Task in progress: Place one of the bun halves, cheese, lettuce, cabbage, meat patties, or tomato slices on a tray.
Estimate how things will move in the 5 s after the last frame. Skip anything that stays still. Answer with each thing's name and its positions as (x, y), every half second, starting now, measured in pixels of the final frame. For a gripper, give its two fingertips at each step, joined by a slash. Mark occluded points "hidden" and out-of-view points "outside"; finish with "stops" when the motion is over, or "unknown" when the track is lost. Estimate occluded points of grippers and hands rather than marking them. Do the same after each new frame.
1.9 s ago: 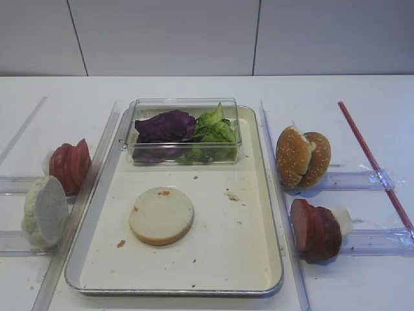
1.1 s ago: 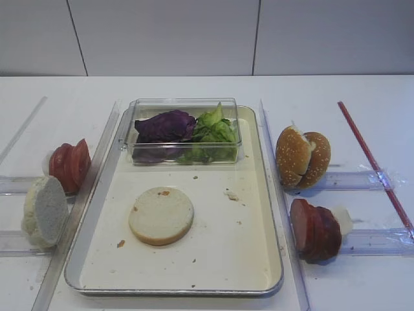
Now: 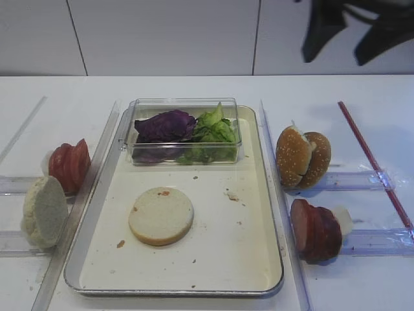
green lettuce leaf: (213, 128) (213, 128) (213, 128) (213, 129) (213, 132) (210, 127) (205, 105) (205, 100) (184, 151) (177, 177) (171, 201)
robot's right gripper: (295, 63)/(336, 64) (204, 99)/(235, 97) (197, 123)/(226, 121) (194, 139)/(221, 137) (204, 140)/(211, 140) (200, 123)/(203, 123) (199, 84)/(202, 84) (198, 75)/(201, 75) (171, 130)/(175, 129) (152, 180)/(156, 179) (145, 204)/(148, 203)

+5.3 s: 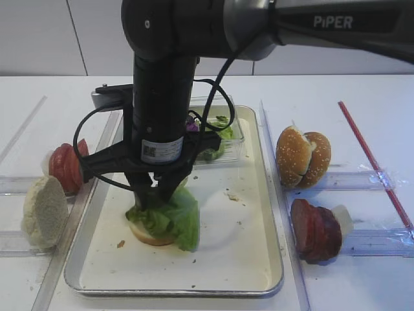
robot's right gripper: (136, 207)/(157, 201) (110, 178)/(158, 165) (166, 98)/(212, 95) (317, 68)/(367, 67) outside outside outside stops

